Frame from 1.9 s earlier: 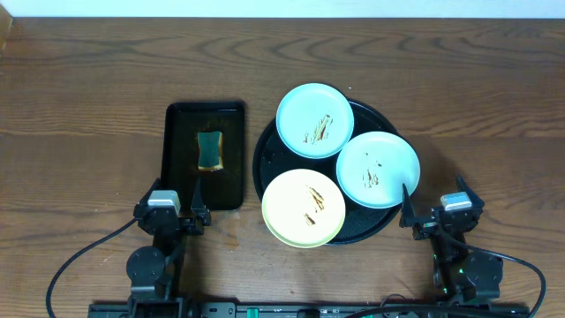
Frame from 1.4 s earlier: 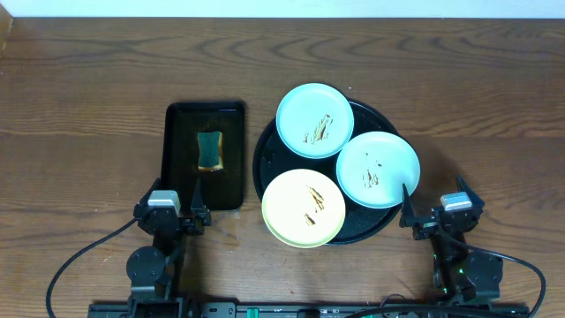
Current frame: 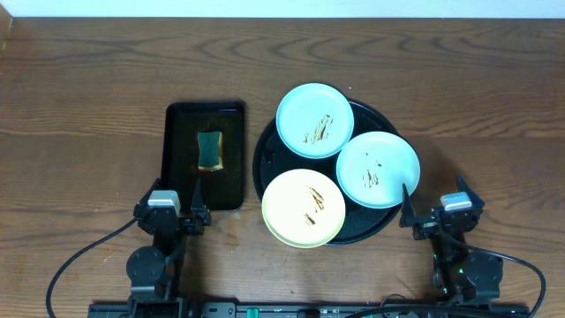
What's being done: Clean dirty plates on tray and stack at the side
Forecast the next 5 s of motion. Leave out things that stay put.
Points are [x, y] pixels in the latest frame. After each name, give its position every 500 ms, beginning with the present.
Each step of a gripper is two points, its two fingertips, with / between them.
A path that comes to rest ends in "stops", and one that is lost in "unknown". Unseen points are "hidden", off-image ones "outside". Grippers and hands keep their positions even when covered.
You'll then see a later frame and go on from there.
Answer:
robot's left gripper: [161, 181]/[198, 181] [161, 181]/[198, 181] [165, 185]/[201, 185] [166, 183]/[202, 183] [165, 173]/[202, 173] [174, 160]/[209, 160] [168, 120]/[203, 119] [195, 143]/[221, 143] [196, 148]/[219, 148] [199, 150]/[220, 151] [204, 156]/[217, 157]
robot's right gripper: [404, 185]/[454, 177] [404, 185]/[454, 177] [406, 184]/[455, 179] [406, 187]/[453, 185] [404, 175]/[449, 176] [393, 170]/[437, 169] stops

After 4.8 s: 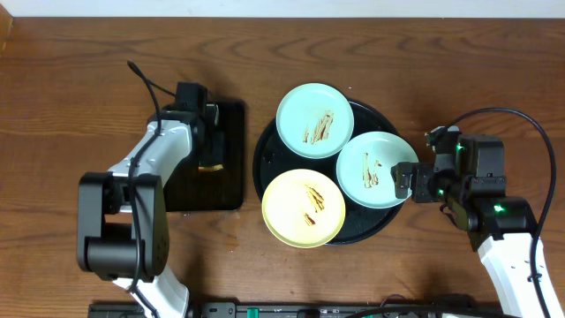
green and yellow sponge: [210, 151] [210, 151] [210, 151] [210, 151] [209, 150] [206, 146] [206, 145] [206, 145] [206, 145] [197, 117] [193, 110]
robot's left gripper: [200, 154]/[221, 155] [202, 155]/[220, 156] [201, 152]/[219, 152] [205, 155]/[215, 155] [209, 157]/[210, 157] [202, 147]/[204, 146] [202, 147]/[204, 147] [202, 147]/[204, 147] [202, 147]/[204, 147] [192, 113]/[194, 113] [188, 111]/[190, 110]
robot's right gripper: [393, 170]/[436, 170] [393, 170]/[436, 170] [393, 170]/[436, 170] [393, 171]/[436, 170] [401, 169]/[446, 171] [410, 164]/[433, 165] [407, 169]/[427, 170] [410, 175]/[421, 176] [415, 172]/[415, 172] stops

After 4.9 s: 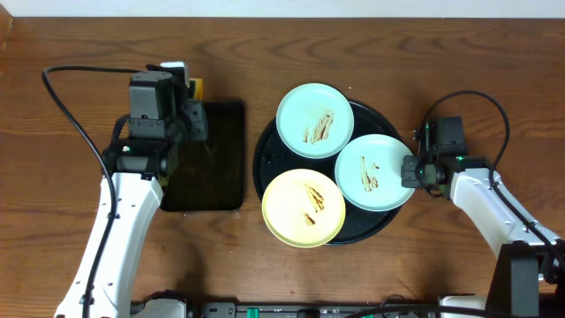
green and yellow sponge: [189, 99] [210, 153] [267, 149] [323, 146] [366, 169] [377, 178] [363, 163] [385, 160] [388, 172] [357, 168] [341, 153]
robot's left gripper: [188, 106]/[189, 106] [207, 153]/[208, 153] [223, 130]/[225, 130] [315, 144]/[317, 145] [363, 170]/[364, 171] [373, 183]/[374, 184] [353, 157]/[354, 158] [378, 158]/[379, 159] [380, 169]/[381, 170] [346, 163]/[347, 164] [337, 133]/[339, 134]

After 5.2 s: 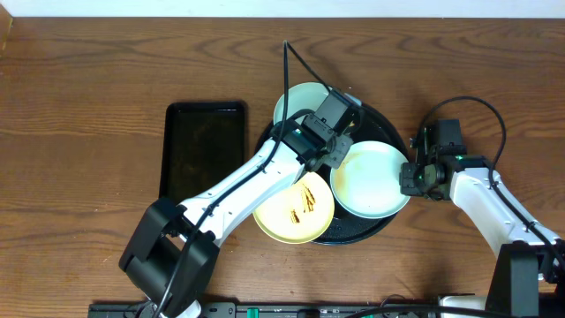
green and yellow sponge: [336, 148] [279, 131] [231, 118] [220, 120] stops
pale mint plate: [371, 179] [369, 179] [366, 178] [366, 178] [366, 178] [365, 177] [361, 175] [382, 157] [386, 147] [380, 140] [383, 134]
robot's left gripper: [329, 138]/[331, 139] [272, 123]/[273, 123] [216, 120]/[218, 121] stops
robot's right gripper: [408, 183]/[415, 183] [401, 182]/[409, 183] [406, 180]/[406, 180] [399, 169]/[408, 171] [397, 162]/[408, 164] [393, 172]/[398, 173] [396, 175]/[396, 175] [425, 147]/[425, 147] [428, 134]/[428, 134] [400, 126]/[400, 126] [407, 119]/[407, 119]

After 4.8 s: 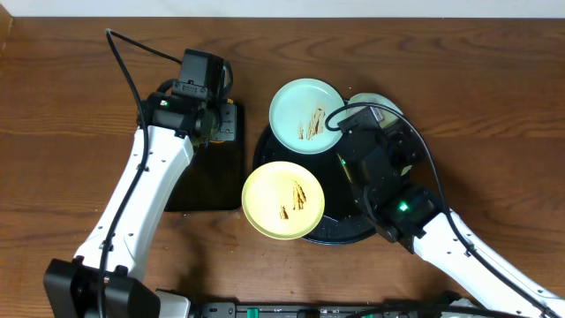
green and yellow sponge: [220, 120] [220, 120] [220, 120] [219, 122] [219, 123] [219, 123] [219, 123] [219, 123] [219, 123] [226, 125] [263, 139]
light blue plate: [308, 116] [308, 116] [308, 116] [308, 116] [308, 116] [308, 116] [308, 116] [308, 116] [308, 116] [306, 117] [295, 125]
pale mint plate: [378, 133] [392, 135] [453, 141] [467, 147] stops
yellow plate: [283, 201] [283, 201] [283, 201] [283, 201] [283, 201] [283, 201] [283, 201] [283, 201] [293, 204] [315, 204] [334, 199]
robot's left gripper: [214, 122]/[216, 122] [214, 122]/[216, 122] [214, 122]/[216, 122] [214, 123]/[216, 124] [214, 124]/[216, 124] [214, 124]/[216, 124] [214, 124]/[216, 124] [214, 124]/[216, 124] [214, 125]/[216, 125] [217, 125]/[219, 125] [263, 139]/[265, 140]
robot's right gripper: [404, 119]/[404, 119] [425, 129]/[425, 129] [498, 149]/[498, 149] [522, 166]/[522, 166] [508, 160]/[513, 164] [421, 163]/[431, 169] [338, 202]/[354, 204] [311, 222]/[326, 225] [325, 219]/[325, 219] [355, 208]/[355, 208] [374, 202]/[374, 202]

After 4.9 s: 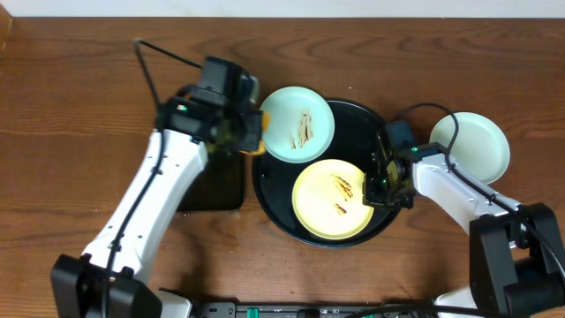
green and yellow sponge: [255, 133] [296, 160] [338, 186] [350, 202] [348, 213] [347, 194] [334, 183] [346, 197] [352, 201] [341, 196] [325, 189]
robot's left gripper: [251, 134]/[253, 134] [310, 161]/[311, 162] [340, 187]/[341, 187] [350, 203]/[352, 203] [345, 217]/[346, 217] [341, 192]/[343, 193] [328, 180]/[329, 181] [341, 198]/[342, 198] [354, 203]/[356, 204] [342, 188]/[344, 189] [317, 186]/[318, 187]

